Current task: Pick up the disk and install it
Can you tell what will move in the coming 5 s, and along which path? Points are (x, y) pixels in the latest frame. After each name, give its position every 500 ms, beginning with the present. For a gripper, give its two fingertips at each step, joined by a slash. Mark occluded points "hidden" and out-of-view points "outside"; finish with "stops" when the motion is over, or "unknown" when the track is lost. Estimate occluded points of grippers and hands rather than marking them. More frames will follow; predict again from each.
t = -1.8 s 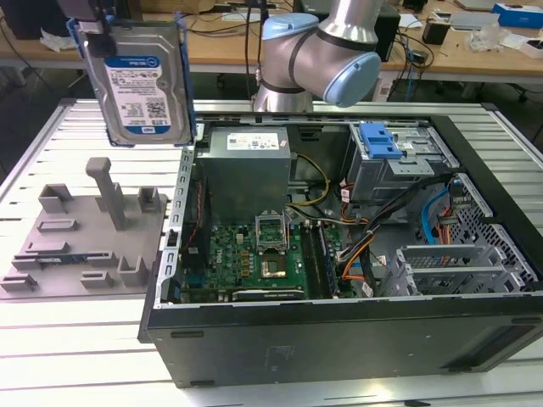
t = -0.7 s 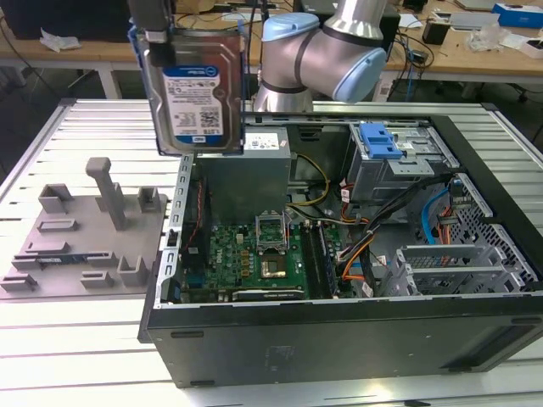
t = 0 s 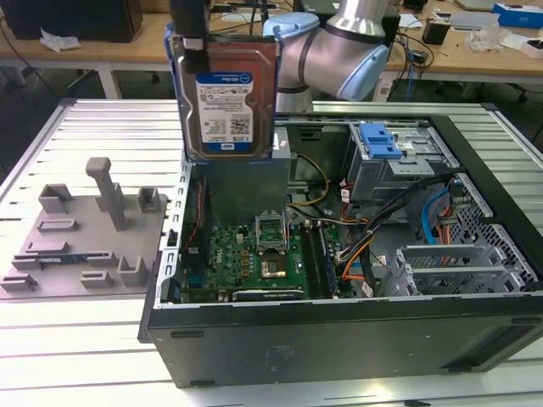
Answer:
hard drive in blue caddy: (227, 98) (237, 103) (251, 111) (267, 121) (288, 127) (308, 133) (329, 138) (350, 144) stops
gripper: (197, 64)/(195, 75) (208, 68)/(207, 80) (216, 75)/(215, 87) (236, 83)/(237, 97) (258, 90)/(260, 104) (294, 99)/(298, 114) (321, 106)/(327, 122) stops

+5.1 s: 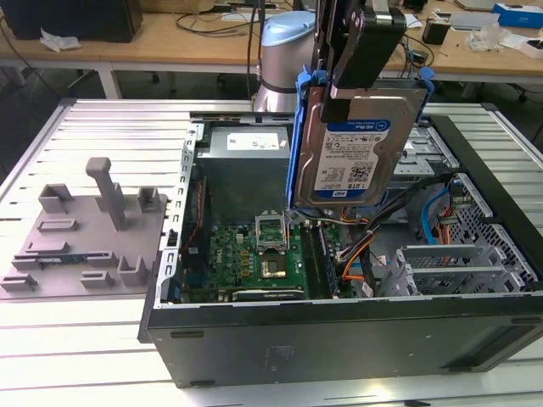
hard drive in blue caddy: (353, 143) (353, 144) (353, 145) (355, 150) (358, 153) (363, 156) (371, 158) (383, 161) (402, 166) (426, 171) (450, 177)
gripper: (323, 105)/(329, 121) (324, 105)/(330, 122) (324, 107)/(330, 124) (326, 112)/(332, 130) (327, 113)/(332, 132) (330, 114)/(335, 132) (340, 116)/(346, 135) (351, 120)/(358, 139) (373, 125)/(380, 144) (396, 130)/(406, 150) (428, 134)/(440, 155)

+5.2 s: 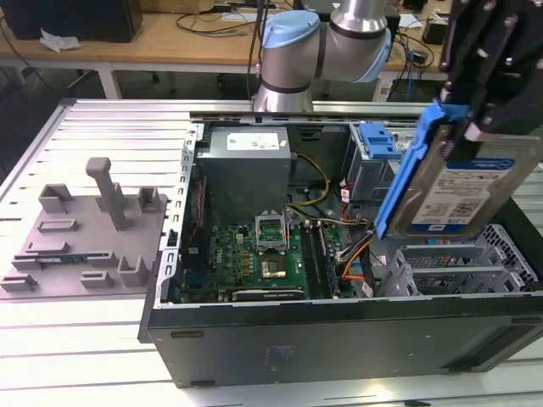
hard drive in blue caddy: (460, 179) (478, 181) (495, 183) (501, 183) (501, 183) (501, 184) (501, 184) (499, 187) (498, 188) stops
gripper: (438, 135)/(450, 156) (465, 137)/(479, 159) (484, 138)/(500, 159) (488, 139)/(503, 160) (488, 139)/(504, 160) (488, 139)/(504, 160) (487, 141)/(503, 162) (486, 142)/(502, 163) (486, 144)/(501, 165) (485, 146)/(500, 167) (484, 148)/(499, 169)

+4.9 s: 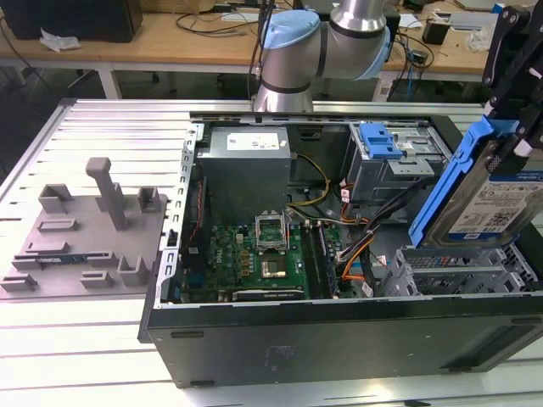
hard drive in blue caddy: (496, 192) (496, 194) (495, 197) (495, 200) (492, 201) (490, 203) (486, 206) (483, 210) (480, 213) (477, 217) (473, 222)
gripper: (484, 148)/(500, 169) (483, 150)/(499, 171) (484, 153)/(499, 174) (484, 156)/(499, 178) (482, 158)/(497, 180) (480, 159)/(495, 181) (481, 161)/(496, 183) (479, 167)/(494, 189) (477, 171)/(491, 193) (474, 175)/(488, 197) (471, 181)/(485, 203)

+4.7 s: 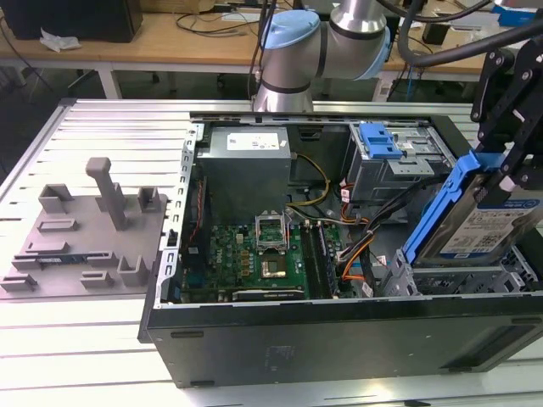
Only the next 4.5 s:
hard drive in blue caddy: (476, 218) (471, 225) (466, 231) (460, 239) (453, 248) (453, 248) (453, 249) (446, 260) (439, 272) (434, 281)
gripper: (473, 178)/(487, 200) (470, 183)/(483, 206) (466, 191)/(479, 214) (463, 202)/(475, 224) (458, 214)/(470, 237) (455, 215)/(470, 243) (453, 213)/(471, 247) (447, 200)/(473, 248) stops

